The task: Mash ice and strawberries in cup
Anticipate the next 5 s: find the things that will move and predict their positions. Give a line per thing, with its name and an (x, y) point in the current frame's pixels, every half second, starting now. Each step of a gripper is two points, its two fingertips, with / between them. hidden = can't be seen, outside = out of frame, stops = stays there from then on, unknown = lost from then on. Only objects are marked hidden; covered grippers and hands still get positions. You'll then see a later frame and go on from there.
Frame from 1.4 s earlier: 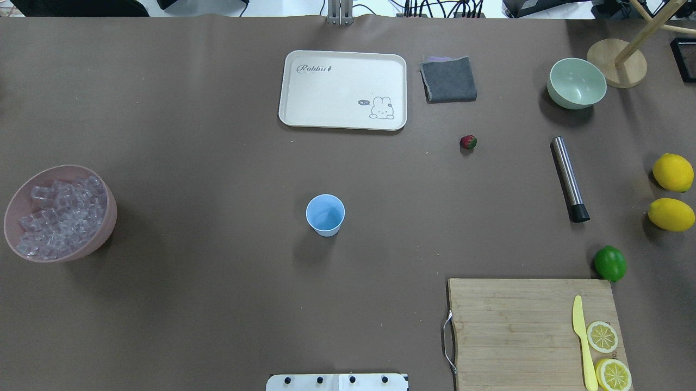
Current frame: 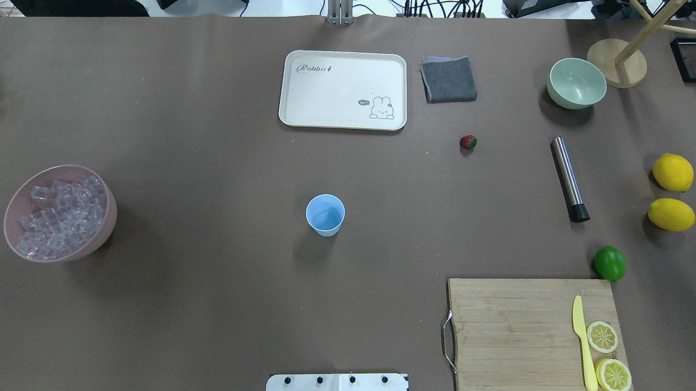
robot's left gripper: outside outside outside outside outside (16, 80)/(54, 97) (57, 121)/(88, 140) (47, 156)/(72, 180) (53, 180)/(70, 207) (64, 198)/(75, 219) (61, 209)/(71, 230)

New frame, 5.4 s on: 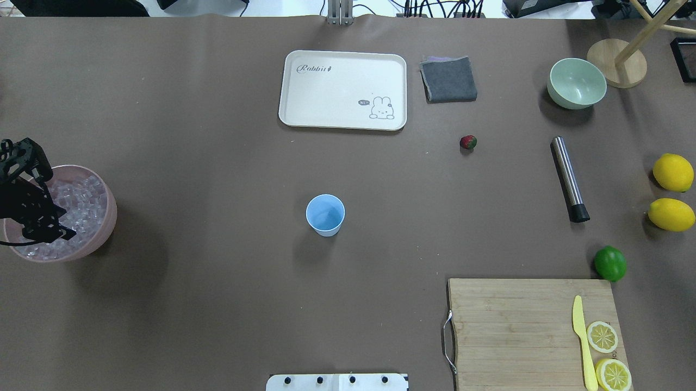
clear ice cube: (68, 229) (68, 228) (68, 227) (70, 225) (71, 216) (76, 201) (101, 167) (155, 145) (232, 157) (292, 190) (321, 214)
robot's left gripper: (64, 215)/(73, 236) (67, 221)/(73, 235) (65, 219)/(73, 237) (69, 224)/(73, 232) (77, 220)/(80, 227) (73, 196)/(76, 204) (94, 162)/(98, 169) (147, 131)/(152, 138) (231, 150)/(238, 155) (295, 188)/(302, 193) (319, 207)/(327, 214)

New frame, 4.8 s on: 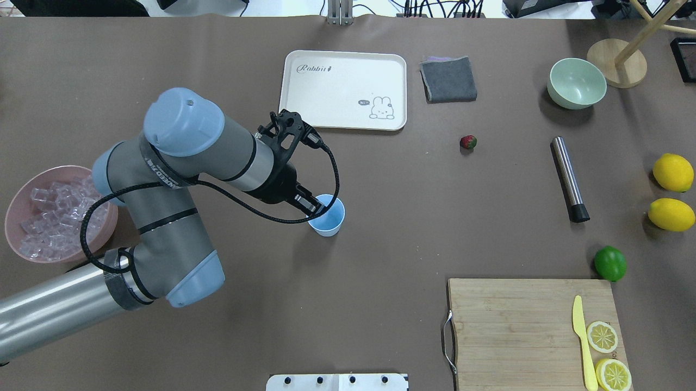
robot's left gripper: (315, 204)/(322, 210) (322, 212)/(330, 219) (323, 206)/(342, 224) (309, 169)/(335, 195) (233, 98)/(254, 126) (141, 91)/(158, 120) (77, 108)/(92, 139) (51, 139)/(61, 174) (57, 168)/(63, 204) (68, 180)/(75, 216) (75, 184)/(82, 220)

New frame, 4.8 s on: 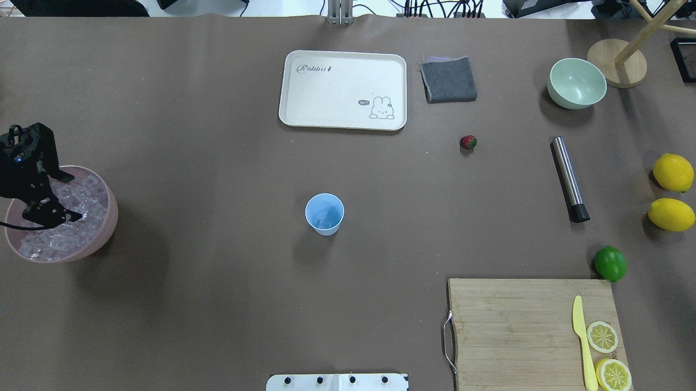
clear ice cube: (83, 210) (83, 209) (83, 209) (84, 208) (84, 203) (81, 192) (95, 165) (152, 140) (225, 156) (290, 196) (320, 216)
robot's left gripper: (74, 183)/(81, 219) (75, 186)/(81, 222) (79, 189)/(85, 225) (82, 194)/(88, 225) (84, 205)/(87, 218) (78, 195)/(80, 208) (98, 164)/(101, 176) (153, 139)/(159, 150) (225, 157)/(233, 167) (293, 197)/(304, 208) (315, 213)/(326, 224)

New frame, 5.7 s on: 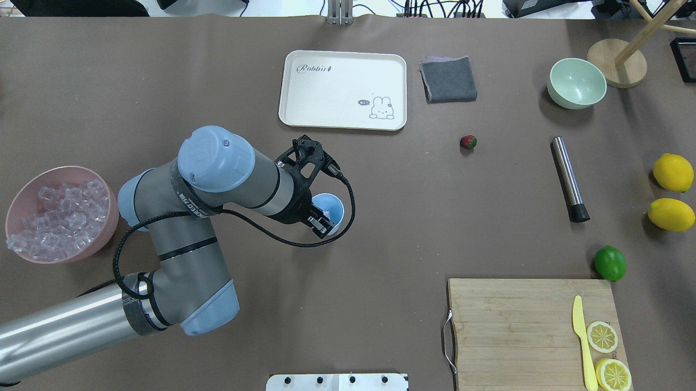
robot's left gripper: (320, 214)/(331, 226) (312, 196)/(337, 221) (256, 144)/(281, 170) (189, 115)/(207, 145) (109, 115)/(122, 149) (43, 135)/(51, 172) (10, 167)/(15, 204) outside/(2, 228) (6, 204)/(5, 242) (18, 219)/(14, 256) (16, 228)/(12, 260)

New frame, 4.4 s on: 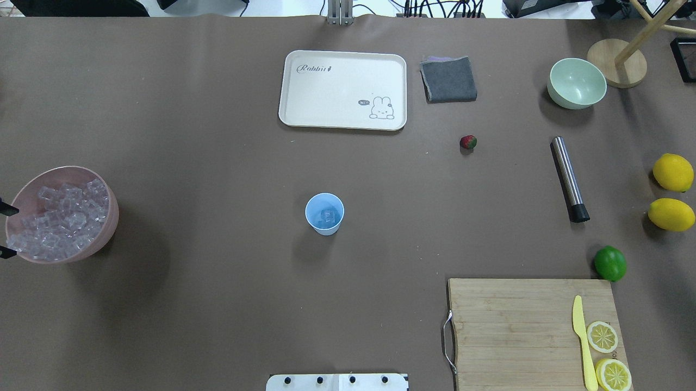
clear ice cube: (16, 243) (16, 243) (16, 243) (18, 242) (21, 240) (53, 221) (101, 193) (170, 189) (252, 199) (322, 206) (327, 202)
robot's left gripper: (16, 216)/(13, 254) (15, 226)/(12, 260) (16, 230)/(13, 261) (21, 234)/(19, 256) (28, 235)/(27, 248) (57, 219)/(56, 232) (118, 184)/(119, 194) (210, 175)/(214, 184) (277, 189)/(284, 198) (317, 198)/(325, 207) (322, 195)/(331, 203)

